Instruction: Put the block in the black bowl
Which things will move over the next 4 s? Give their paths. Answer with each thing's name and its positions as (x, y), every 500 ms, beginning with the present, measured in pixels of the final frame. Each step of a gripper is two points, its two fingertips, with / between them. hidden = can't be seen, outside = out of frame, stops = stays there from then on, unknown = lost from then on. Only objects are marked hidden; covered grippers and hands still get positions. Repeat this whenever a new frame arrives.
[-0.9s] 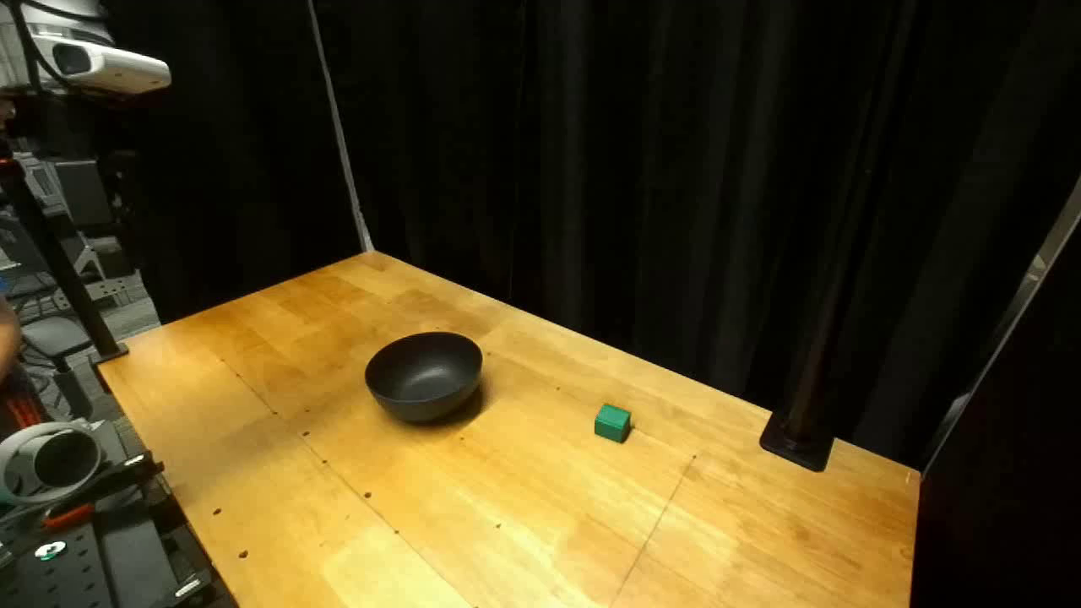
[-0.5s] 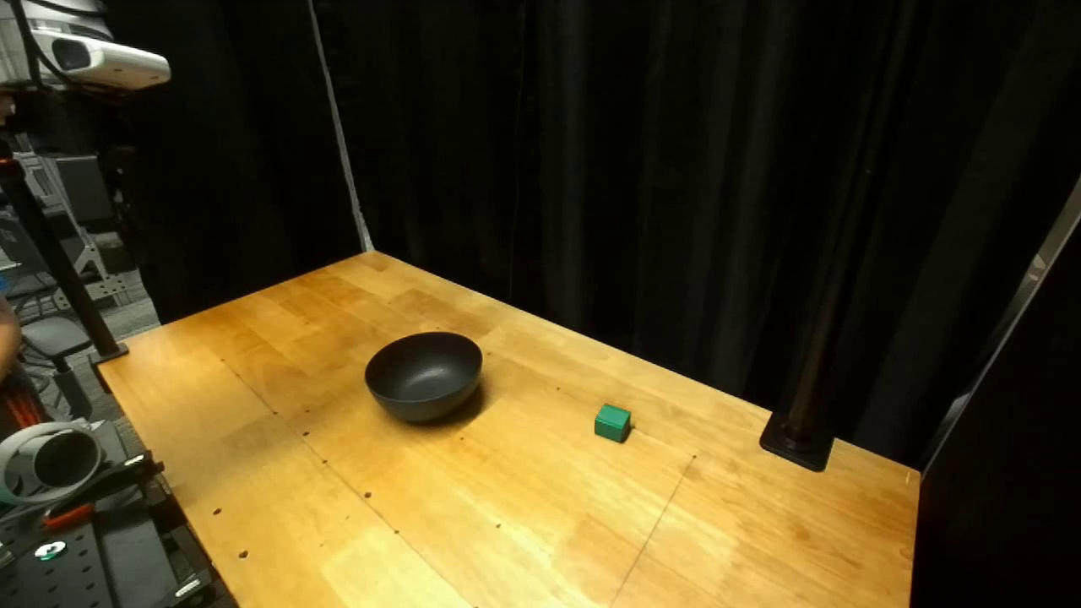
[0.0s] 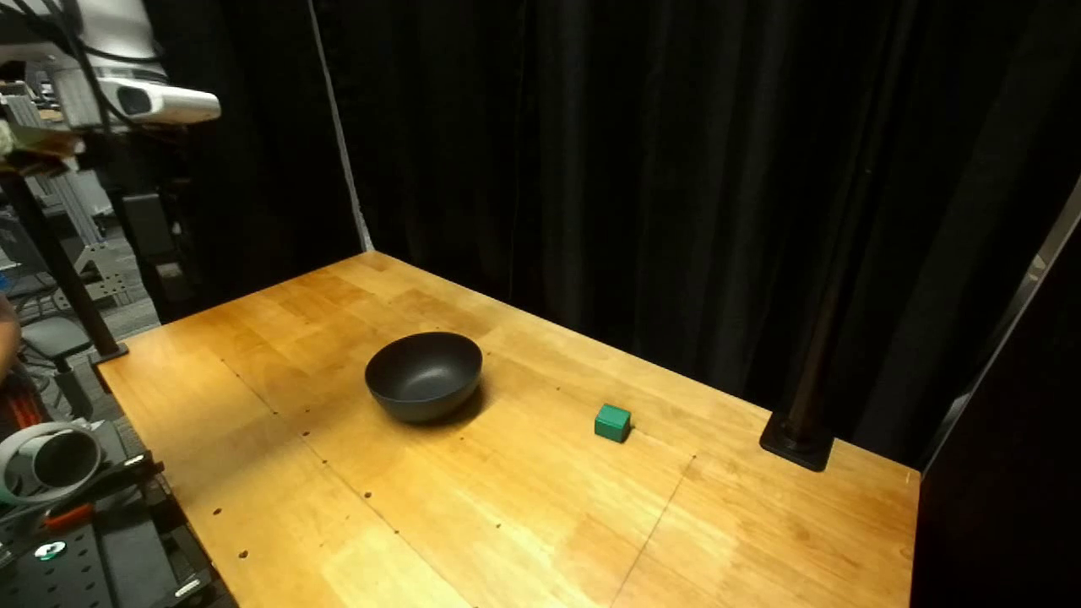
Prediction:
green block: (611, 422) (611, 422) (611, 422) (611, 422) (612, 422) (613, 421) (602, 403) (556, 352) (529, 321)
gripper: (185, 295)/(193, 283) (351, 332)/(354, 309) (485, 354)/(490, 325) (583, 383)/(593, 348) (618, 422)/(632, 386) (612, 439)/(628, 406) (616, 429)/(625, 414) (595, 355)/(603, 340) (489, 347)/(498, 334)

